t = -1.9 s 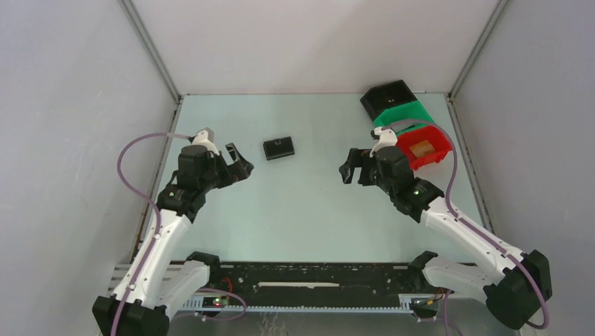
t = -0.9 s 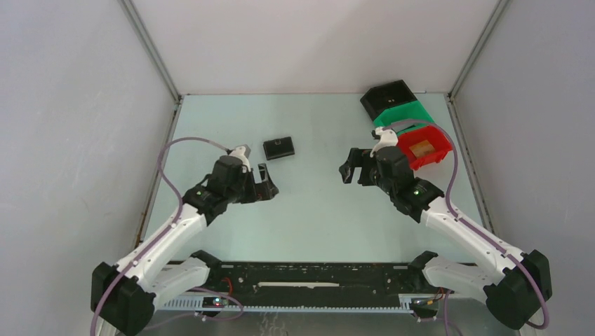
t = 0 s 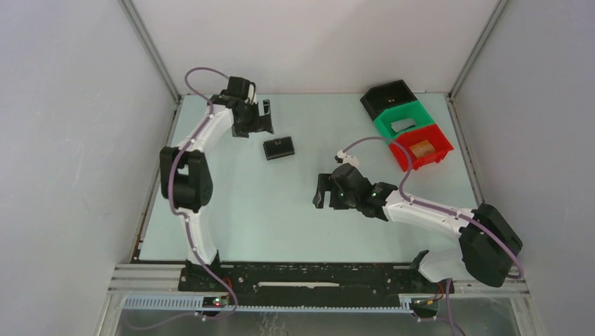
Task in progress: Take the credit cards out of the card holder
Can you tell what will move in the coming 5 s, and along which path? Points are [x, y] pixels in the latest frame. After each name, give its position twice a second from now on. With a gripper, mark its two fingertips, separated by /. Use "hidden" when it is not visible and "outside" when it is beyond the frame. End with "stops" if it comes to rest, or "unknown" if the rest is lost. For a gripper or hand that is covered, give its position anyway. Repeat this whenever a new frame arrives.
black card holder: [279, 148] [279, 148] [282, 155] [299, 180] [314, 214] [314, 215] [314, 215] [314, 215] [315, 215] [324, 218] [330, 220]
robot's left gripper: [250, 136]/[272, 132] [263, 149]/[276, 147] [272, 150]/[272, 150] [295, 174]/[295, 174] [318, 209]/[329, 220] [289, 182]/[299, 183] [271, 203]/[282, 200] [273, 200]/[283, 197] [276, 204]/[287, 201] [287, 206]/[300, 206] [279, 200]/[293, 198]
robot's right gripper: [315, 201]/[338, 200] [315, 196]/[338, 197] [319, 195]/[343, 196] [357, 171]/[379, 180] [375, 181]/[395, 194] [348, 197]/[369, 204] [306, 205]/[325, 206] [309, 214]/[322, 214] [321, 213]/[321, 213] [347, 214]/[351, 215] [342, 211]/[356, 215]

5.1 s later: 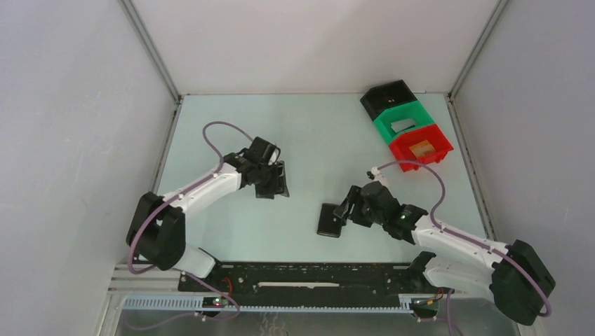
black card holder: [330, 220] [330, 220] [330, 220] [326, 218] [314, 213] [310, 211] [307, 209] [306, 206] [305, 192] [310, 182] [318, 180]
robot's left gripper: [275, 197]/[288, 195] [274, 195]/[287, 193] [275, 195]/[289, 193] [275, 197]/[288, 195] [271, 187]/[285, 185] [274, 187]/[289, 185] [276, 190]/[291, 189] [277, 191]/[292, 190] [255, 173]/[270, 169] [259, 169]/[274, 165] [279, 180]/[293, 178]
robot's right gripper: [335, 212]/[349, 216] [316, 212]/[330, 214] [331, 215]/[346, 219] [332, 214]/[335, 215] [298, 194]/[299, 194] [314, 202]/[329, 205] [321, 211]/[329, 213] [326, 204]/[326, 204] [308, 169]/[308, 169] [325, 153]/[325, 153] [351, 195]/[351, 195]

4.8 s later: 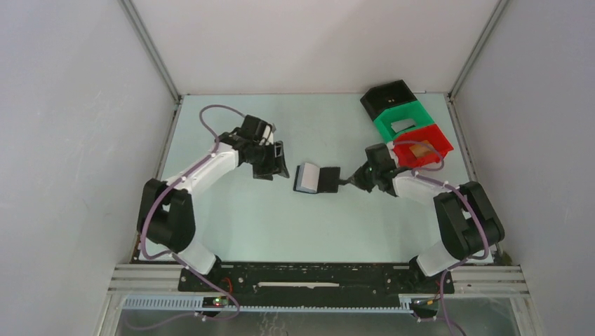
black card holder: [317, 179] [320, 183] [320, 183] [320, 183] [322, 186] stops
robot's left gripper: [273, 178]/[288, 175] [293, 177]/[307, 175] [301, 171]/[318, 169] [313, 182]/[329, 181] [333, 188]/[347, 187] [336, 198]/[350, 197] [327, 199]/[341, 197] [313, 179]/[327, 176] [303, 176]/[313, 176] [308, 179]/[308, 179] [308, 193]/[308, 193]
robot's right gripper: [350, 180]/[350, 180] [349, 198]/[349, 198] [349, 197]/[349, 197] [349, 198]/[349, 198] [359, 195]/[362, 199] [357, 184]/[360, 187] [341, 182]/[341, 182] [337, 189]/[337, 189] [336, 189]/[336, 189] [338, 188]/[338, 188] [340, 185]/[341, 186]

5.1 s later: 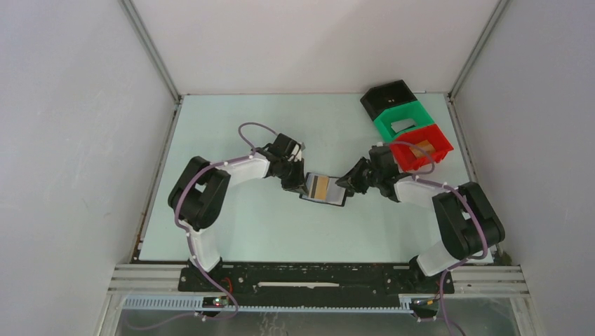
orange card with black stripe: [320, 187] [320, 187] [321, 187] [324, 187] [327, 187] [320, 186] [321, 186] [323, 186] [327, 187] [328, 187] [336, 186]
robot's right gripper: [337, 182]/[338, 183] [322, 175]/[324, 176] [327, 188]/[329, 190] [326, 188]/[326, 188] [335, 188]/[335, 188] [325, 184]/[325, 184] [326, 185]/[326, 185] [329, 185]/[329, 185] [335, 186]/[335, 186] [331, 184]/[335, 187] [336, 186]/[336, 186]

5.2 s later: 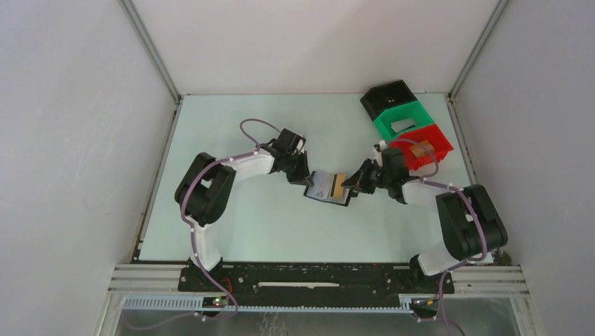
orange card with black stripe: [338, 186] [369, 169] [402, 149] [423, 138] [423, 140] [414, 135] [391, 116] [376, 103] [377, 103] [369, 113] [358, 134]
black bin: [388, 98] [388, 98] [388, 98] [388, 98] [388, 98] [388, 98] [388, 98] [388, 99] [388, 99] [383, 102] [360, 115]
green bin: [403, 122] [403, 122] [403, 122] [403, 122] [403, 122] [403, 122] [403, 122] [403, 123] [402, 124] [399, 126] [385, 139]
red bin: [421, 148] [421, 148] [421, 148] [421, 148] [421, 148] [421, 148] [421, 148] [420, 149] [419, 149] [417, 151] [408, 160]
grey card: [403, 125] [403, 125] [403, 125] [403, 125] [403, 125] [403, 125] [403, 125] [403, 125] [402, 125] [399, 128] [385, 139]
plain tan card: [422, 149] [422, 149] [422, 149] [422, 149] [422, 149] [422, 149] [421, 149] [421, 149] [420, 149] hidden [408, 157]
robot's left gripper: [313, 184]/[313, 184] [310, 184]/[310, 184] [304, 179]/[305, 179] [299, 175]/[299, 175] stops
robot's right gripper: [344, 184]/[344, 184] [372, 161]/[372, 161] [417, 140]/[417, 140] [430, 134]/[430, 134] [430, 151]/[430, 151] [426, 148]/[431, 152] [421, 120]/[430, 126] [375, 119]/[386, 120] [377, 115]/[390, 115] [370, 124]/[381, 123] [359, 145]/[366, 143]

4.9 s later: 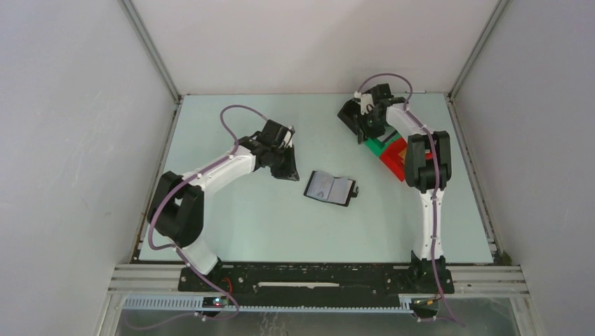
robot's left gripper: [297, 179]/[298, 178] [297, 179]/[299, 179] [302, 182]/[306, 182] [306, 184]/[310, 184] [314, 183]/[318, 182] [318, 186]/[322, 186] [315, 186]/[321, 186] [315, 186]/[321, 186] [325, 184]/[330, 183] [332, 184]/[336, 183] [337, 186]/[341, 185]
robot's right gripper: [359, 142]/[367, 140] [362, 151]/[371, 148] [349, 177]/[354, 177] [333, 184]/[334, 184] [341, 192]/[342, 192] [341, 192]/[341, 192] [341, 191]/[341, 192] [340, 192]/[340, 192] [340, 192]/[340, 192] [346, 189]/[347, 190] [360, 181]/[362, 182]

